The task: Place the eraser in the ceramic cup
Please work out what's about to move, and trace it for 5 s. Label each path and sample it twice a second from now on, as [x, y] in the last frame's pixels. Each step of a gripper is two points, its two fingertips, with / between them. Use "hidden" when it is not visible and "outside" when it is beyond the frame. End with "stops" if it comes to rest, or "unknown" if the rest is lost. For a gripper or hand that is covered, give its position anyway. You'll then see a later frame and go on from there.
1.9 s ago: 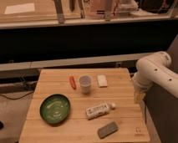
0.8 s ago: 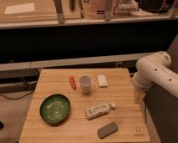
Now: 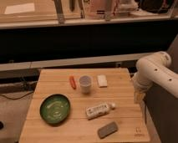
robot's right gripper: [137, 103]/[132, 83] [137, 103]/[132, 83] [137, 103]/[132, 83] [137, 103]/[132, 83] [137, 103]/[132, 83] [137, 103]/[132, 83] [136, 104]/[131, 84] [130, 110]/[123, 90] [124, 115]/[116, 95] [119, 122]/[110, 101] [118, 127]/[108, 108]

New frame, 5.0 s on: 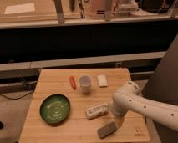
white labeled bottle: [100, 110] [99, 110] [99, 110] [99, 110] [99, 109] [98, 109] [98, 109] [98, 109] stops
robot's right gripper: [118, 127]/[108, 108] [118, 131]/[107, 112] [117, 131]/[106, 112] [117, 131]/[106, 112] [116, 130]/[105, 112] [116, 130]/[105, 112] [116, 129]/[104, 111] [115, 129]/[104, 111] stops

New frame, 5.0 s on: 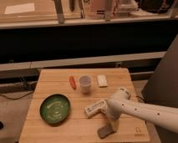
gray rectangular eraser: [107, 130] [107, 130] [106, 130] [103, 128] [97, 124] [96, 125] [95, 126] [94, 126] stops
robot's right gripper: [114, 128]/[103, 111] [113, 129]/[102, 111] [113, 128]/[102, 111] [112, 128]/[101, 110] [109, 125]/[102, 114] [109, 125]/[101, 114] [104, 119]/[103, 117] [105, 118]/[103, 115] [106, 123]/[99, 112] [105, 121]/[99, 113] [102, 118]/[100, 114]

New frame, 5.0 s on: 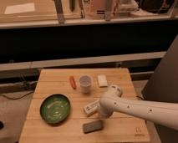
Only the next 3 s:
robot's right gripper: [102, 118]/[100, 114] [102, 120]/[98, 113] [103, 123]/[95, 111] [102, 122]/[95, 112] [103, 125]/[93, 110] [103, 125]/[91, 109] [100, 121]/[94, 112]

